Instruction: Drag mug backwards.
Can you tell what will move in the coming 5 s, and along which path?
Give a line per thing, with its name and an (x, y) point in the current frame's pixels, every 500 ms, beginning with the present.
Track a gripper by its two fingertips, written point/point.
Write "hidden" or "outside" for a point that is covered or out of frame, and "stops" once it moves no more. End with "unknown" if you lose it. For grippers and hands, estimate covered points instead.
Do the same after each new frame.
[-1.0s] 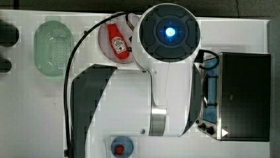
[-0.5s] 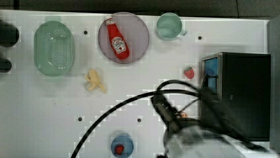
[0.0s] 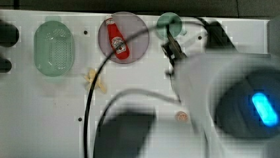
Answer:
green mug: (170, 26) hidden hidden hidden hidden (169, 27) (167, 29) (166, 38) (164, 55) (161, 70) (160, 84)
gripper: (190, 82)/(171, 53) (177, 56)/(163, 37) (179, 43)/(174, 23) (178, 42)/(176, 22) (166, 48)/(165, 31) (165, 52)/(164, 41) (168, 48)/(168, 43) (167, 57)/(167, 51) (164, 70)/(165, 64) (163, 88)/(163, 82) (161, 103)/(161, 96)

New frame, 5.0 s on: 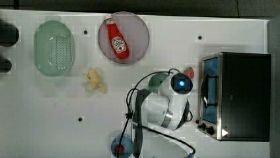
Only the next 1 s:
green mug: (160, 83) (159, 96) (158, 102)
gripper: (161, 101)/(161, 95) (159, 114)/(160, 107) (159, 122)/(160, 114)

